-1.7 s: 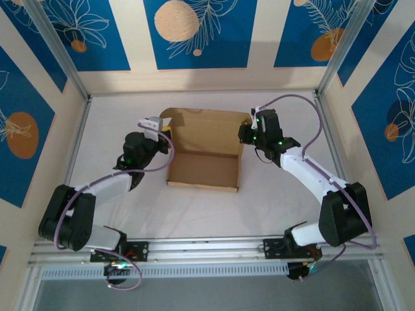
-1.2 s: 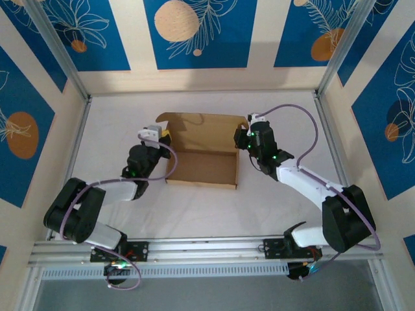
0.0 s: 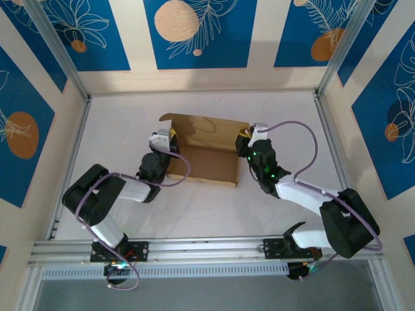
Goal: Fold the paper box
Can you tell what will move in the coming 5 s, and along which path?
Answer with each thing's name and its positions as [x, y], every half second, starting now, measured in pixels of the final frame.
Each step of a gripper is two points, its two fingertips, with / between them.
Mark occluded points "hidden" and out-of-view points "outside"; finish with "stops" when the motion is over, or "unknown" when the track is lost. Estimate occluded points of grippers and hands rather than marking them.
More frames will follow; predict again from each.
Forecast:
brown cardboard box: [206, 149] [207, 149] [208, 149] [209, 150] [211, 153] [213, 155] [215, 156] [216, 156] [217, 156] [220, 154] [222, 152]
robot's left gripper: [173, 130]/[173, 130] [176, 127]/[176, 127] [176, 130]/[176, 130] [177, 133]/[177, 133] [178, 134]/[178, 134] [183, 136]/[183, 136] [184, 135]/[184, 135] [185, 135]/[185, 135] [186, 135]/[186, 135] [183, 141]/[192, 145] [178, 150]/[186, 153]
robot's right gripper: [239, 134]/[243, 135] [239, 129]/[243, 129] [235, 137]/[243, 136] [229, 142]/[245, 139] [227, 150]/[245, 143] [233, 162]/[250, 155] [241, 154]/[253, 152] [256, 137]/[265, 153] [245, 143]/[251, 161] [244, 150]/[248, 161] [249, 150]/[253, 160]

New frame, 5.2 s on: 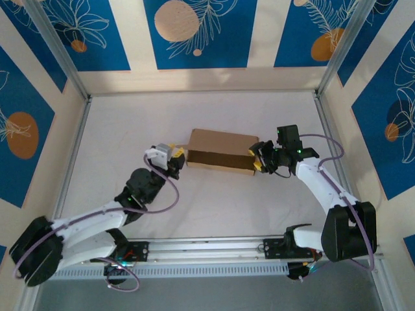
brown cardboard box: [223, 152] [224, 152] [225, 153] [225, 154] [225, 154] [224, 155] [218, 159] [215, 161] stops
robot's left gripper: [174, 145]/[182, 148] [174, 121]/[190, 124] [189, 139]/[199, 141] [190, 137]/[199, 138] [190, 145]/[199, 146] [191, 148]/[197, 148] [179, 160]/[185, 160] [169, 162]/[177, 160] [175, 161]/[183, 159] [180, 159]/[186, 159] [181, 159]/[187, 158]
robot's right gripper: [250, 152]/[255, 162] [252, 155]/[259, 165] [252, 150]/[264, 163] [262, 145]/[278, 156] [256, 153]/[267, 160] [254, 160]/[262, 164] [246, 158]/[254, 159] [245, 160]/[252, 160] stops

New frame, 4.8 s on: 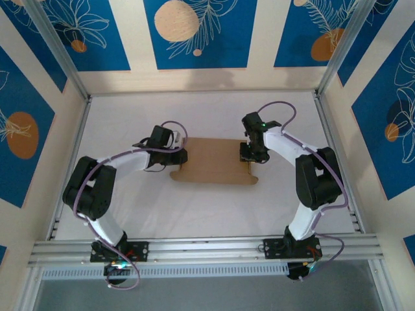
robot's left gripper: [181, 160]/[187, 159] [179, 158]/[185, 157] [166, 155]/[177, 154] [172, 166]/[183, 165] [172, 174]/[183, 172] [175, 178]/[186, 175] [181, 178]/[191, 174] [184, 174]/[188, 172] [185, 174]/[189, 172] [184, 174]/[187, 172] [177, 173]/[185, 170]
robot's right gripper: [244, 161]/[251, 161] [243, 160]/[250, 161] [241, 154]/[256, 157] [244, 170]/[258, 175] [243, 173]/[257, 178] [239, 177]/[254, 183] [234, 178]/[245, 185] [237, 175]/[244, 181] [239, 172]/[245, 180] [246, 169]/[256, 179] [246, 169]/[258, 174]

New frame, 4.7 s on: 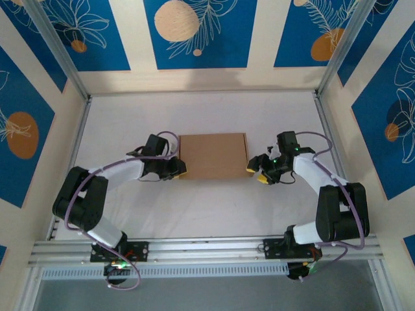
brown cardboard box: [213, 157] [212, 158] [211, 159] [210, 159] [207, 158] [209, 154] [210, 153] [212, 154] [212, 154] [211, 151] [206, 149]
robot's left gripper: [183, 173]/[186, 171] [171, 171]/[182, 168] [173, 150]/[180, 149] [175, 149]/[180, 148] [173, 146]/[174, 146] [174, 146]/[175, 145] [165, 129]/[177, 133] [198, 154]/[203, 178] [207, 155]/[208, 171] [208, 154]/[208, 163] [205, 144]/[205, 156]
robot's right gripper: [248, 170]/[257, 178] [246, 168]/[260, 173] [241, 151]/[254, 161] [240, 148]/[251, 158] [236, 151]/[246, 163] [228, 152]/[233, 161] [232, 152]/[236, 161] [234, 155]/[237, 165] [234, 154]/[236, 164] [234, 149]/[236, 163] [250, 142]/[254, 160]

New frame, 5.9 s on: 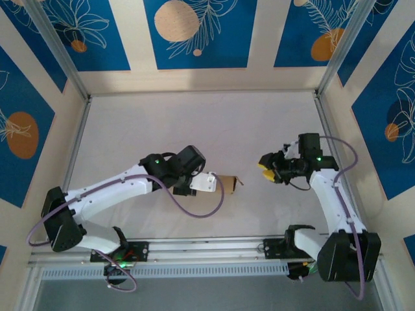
brown cardboard box: [197, 183] [200, 183] [206, 180] [207, 180] stops
robot's left gripper: [196, 176]/[195, 188] [201, 176]/[199, 188] [207, 174]/[205, 186] [208, 172]/[207, 183] [208, 172]/[207, 183] [208, 170]/[207, 184] [203, 150]/[207, 171] [162, 159]/[172, 173] [156, 171]/[164, 176] [161, 176]/[165, 179] [166, 175]/[166, 175]
robot's right gripper: [258, 164]/[263, 172] [234, 168]/[238, 175] [249, 151]/[257, 158] [254, 172]/[260, 168] [251, 178]/[257, 173] [253, 172]/[253, 172] [253, 170]/[253, 170] stops

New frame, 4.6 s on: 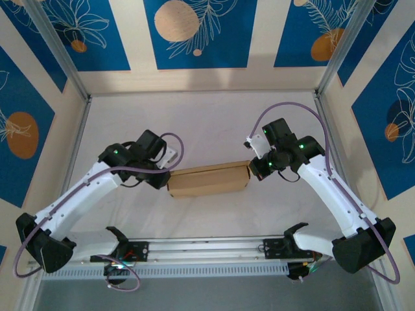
robot's left gripper: [162, 176]/[165, 179] [166, 173]/[166, 174] [165, 170]/[166, 170] [167, 167]/[167, 167] [167, 166]/[167, 166] [166, 167]/[168, 167] [160, 164]/[171, 165] [159, 156]/[173, 156] [164, 165]/[174, 164] stops
robot's right gripper: [252, 169]/[253, 168] [251, 166]/[251, 166] [248, 168]/[249, 168] [245, 166]/[246, 166] [247, 169]/[247, 169] [248, 171]/[249, 171] [250, 172]/[250, 172] [249, 171]/[249, 171] [248, 171]/[249, 171] [247, 175]/[253, 175] [246, 182]/[258, 180]

